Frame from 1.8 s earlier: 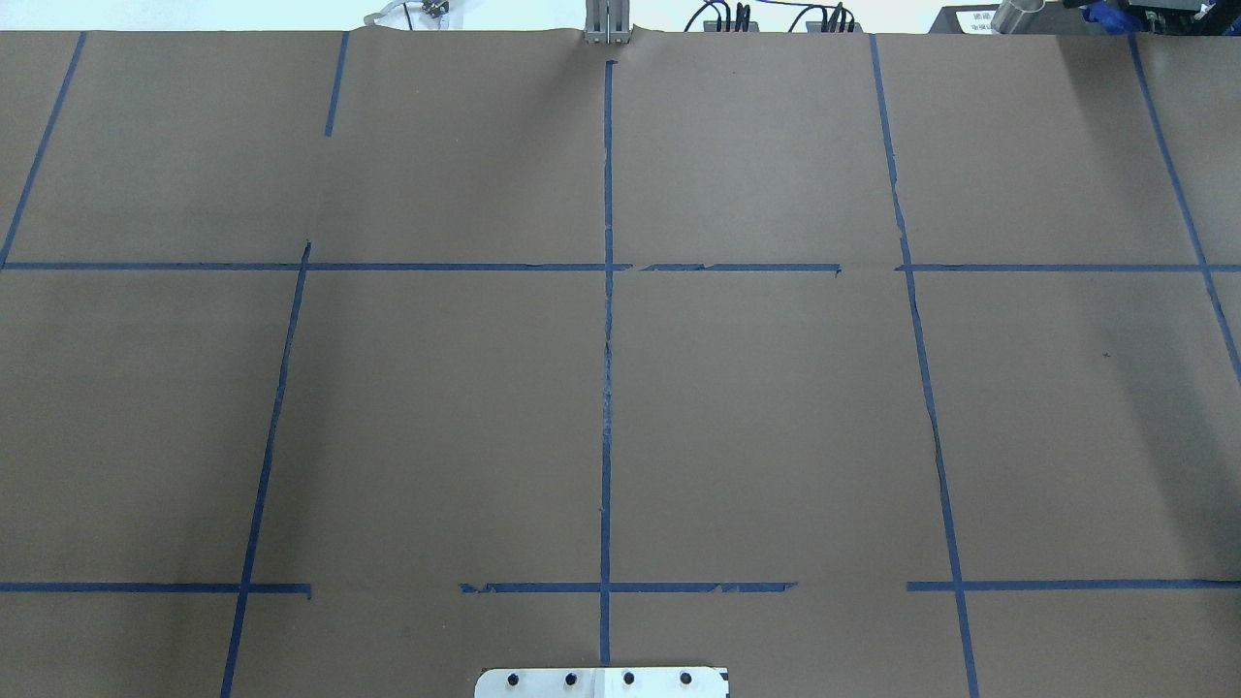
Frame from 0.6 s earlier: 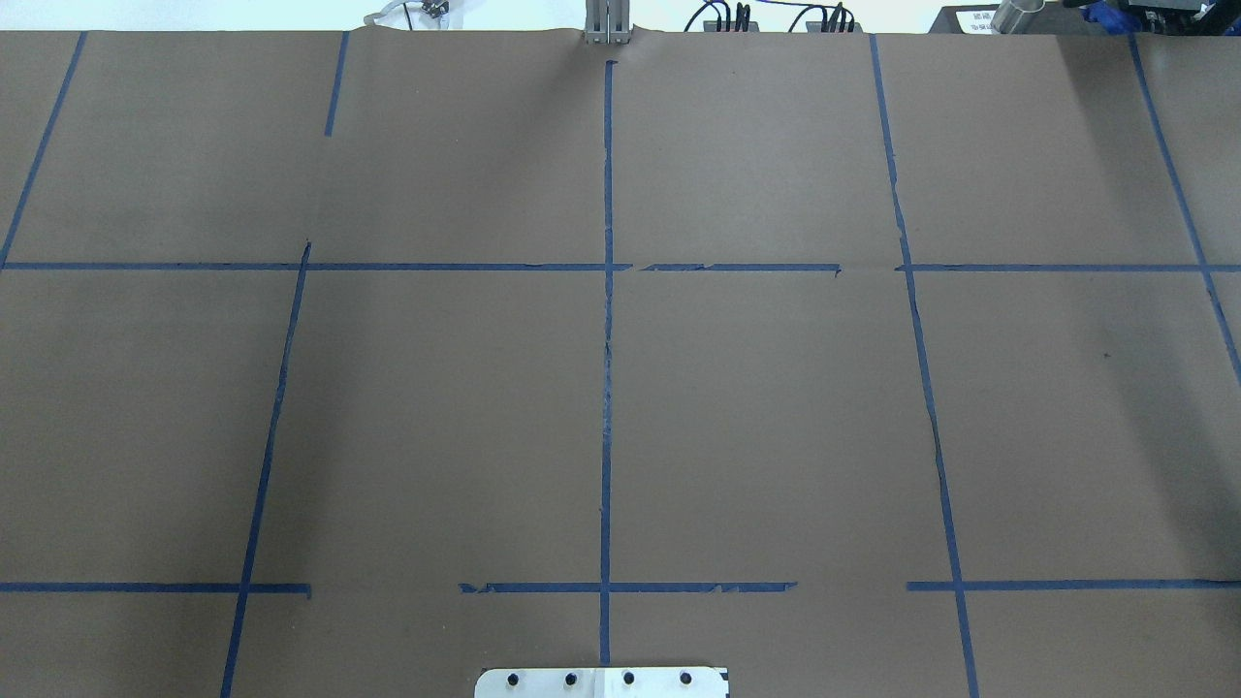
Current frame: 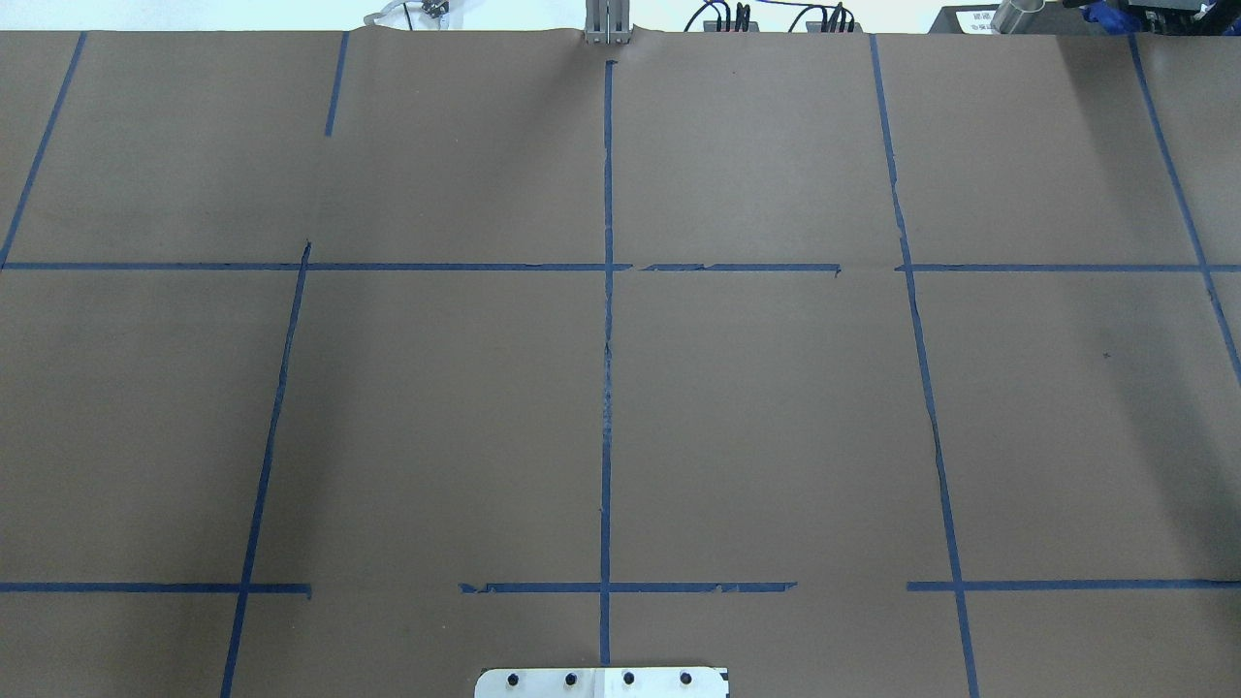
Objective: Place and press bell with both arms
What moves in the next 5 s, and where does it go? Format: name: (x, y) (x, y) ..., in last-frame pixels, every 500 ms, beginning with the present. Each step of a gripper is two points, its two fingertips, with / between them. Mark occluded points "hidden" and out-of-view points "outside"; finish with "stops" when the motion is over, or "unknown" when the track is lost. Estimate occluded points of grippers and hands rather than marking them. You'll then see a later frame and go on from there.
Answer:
robot's left gripper: outside outside outside outside outside outside outside outside outside outside (77, 470)/(113, 480)

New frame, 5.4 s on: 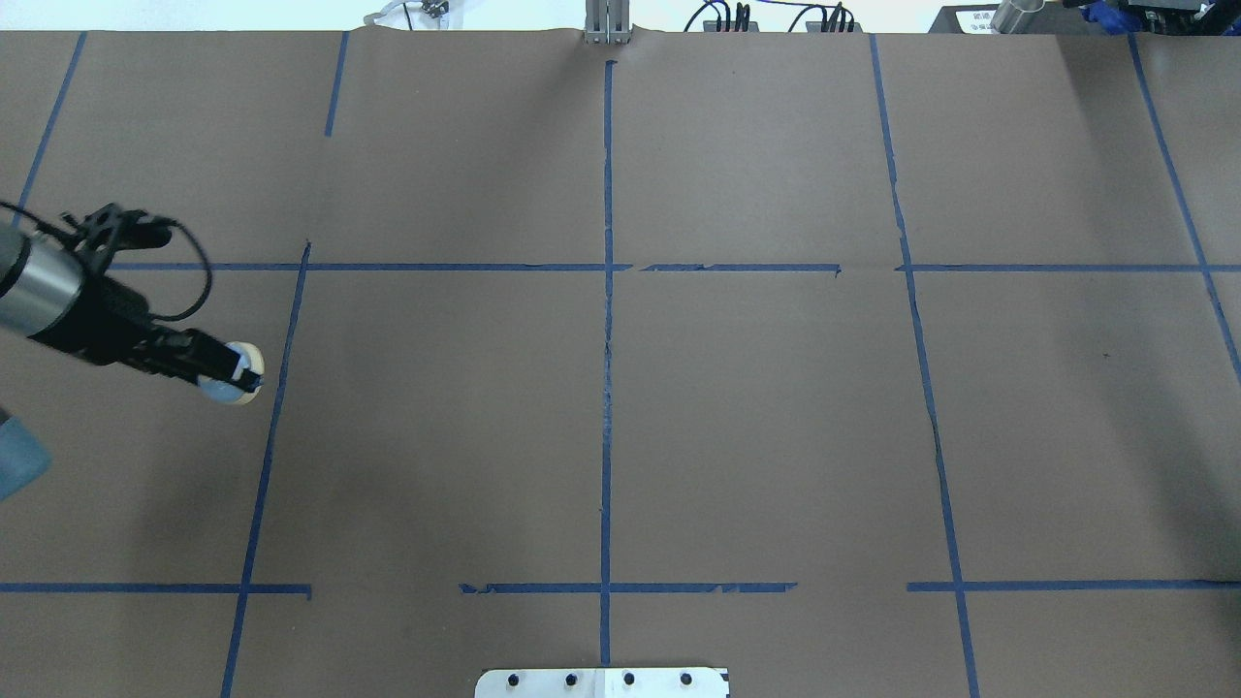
light blue bell: (231, 372) (486, 321) (583, 330) (608, 336) (605, 330) stops
robot's left gripper: (274, 353)/(317, 354) (463, 322)/(514, 322) (575, 334)/(624, 334) (582, 342)/(631, 342) (576, 337)/(625, 338) (579, 305)/(644, 306) (521, 234)/(595, 229) (306, 221)/(381, 224) (121, 227)/(198, 247) (61, 239)/(139, 262) (53, 243)/(132, 266)
robot's right gripper: outside outside outside outside outside outside (1182, 249)/outside (965, 194)/(1036, 197) (728, 240)/(793, 260) (635, 280)/(643, 282) (611, 307)/(611, 307)

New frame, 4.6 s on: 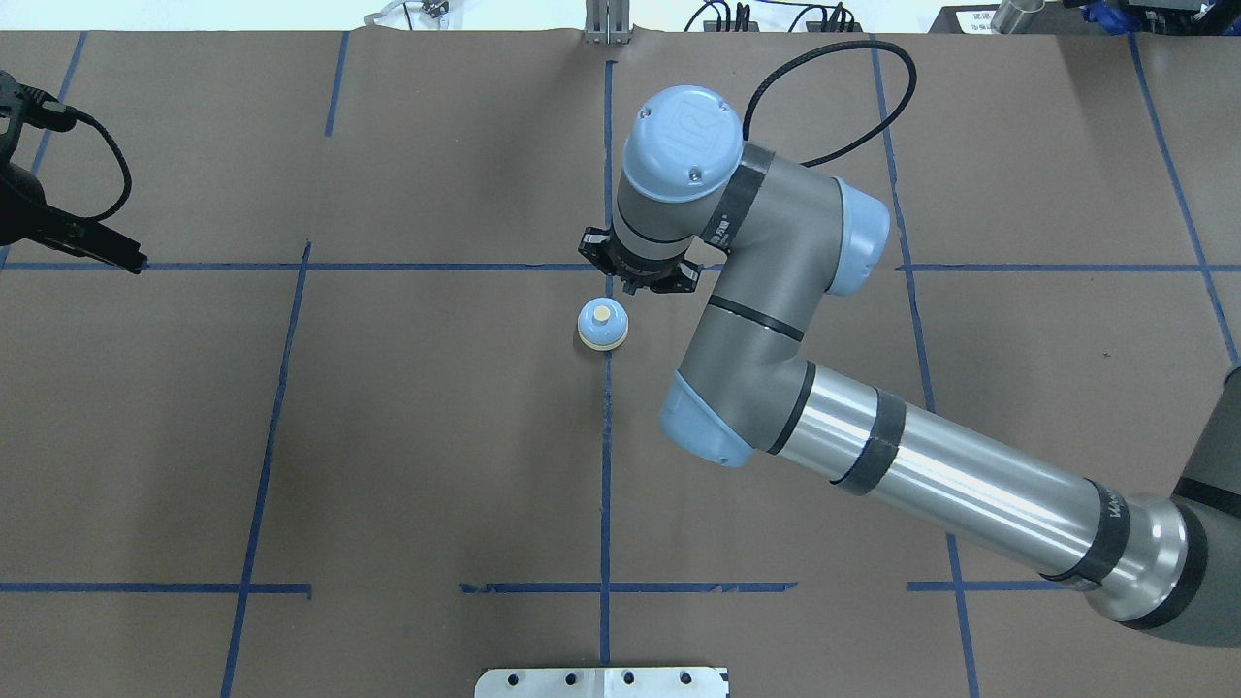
robot's left gripper: (58, 240)/(136, 263) (52, 244)/(131, 266) (45, 248)/(125, 271) (45, 248)/(124, 271) (45, 248)/(125, 271) (38, 255)/(118, 277) outside/(60, 298) outside outside outside outside
robot's right gripper: (628, 285)/(628, 285) (610, 310)/(610, 310) (603, 308)/(603, 308) (595, 313)/(595, 313) (594, 312)/(594, 312) (712, 255)/(712, 255) (965, 191)/(987, 197) (1185, 174)/outside outside outside outside

